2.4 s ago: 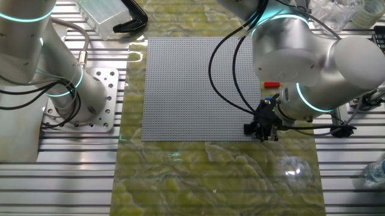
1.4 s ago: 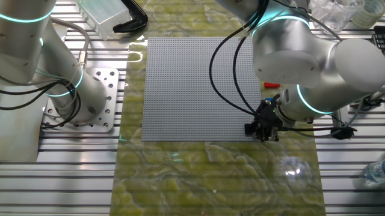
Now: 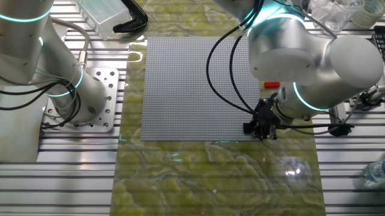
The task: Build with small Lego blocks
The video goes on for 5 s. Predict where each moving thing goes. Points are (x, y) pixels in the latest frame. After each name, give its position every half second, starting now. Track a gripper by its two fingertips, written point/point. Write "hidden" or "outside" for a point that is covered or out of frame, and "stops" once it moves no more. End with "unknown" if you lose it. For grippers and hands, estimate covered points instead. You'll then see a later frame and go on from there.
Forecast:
gripper: (252, 124)/(253, 132) (252, 124)/(253, 132) (252, 124)/(253, 132) (252, 122)/(252, 133) (251, 119)/(252, 137) (249, 117)/(251, 135) (249, 116)/(251, 134) (249, 118)/(250, 129) (252, 124)/(252, 125) stops

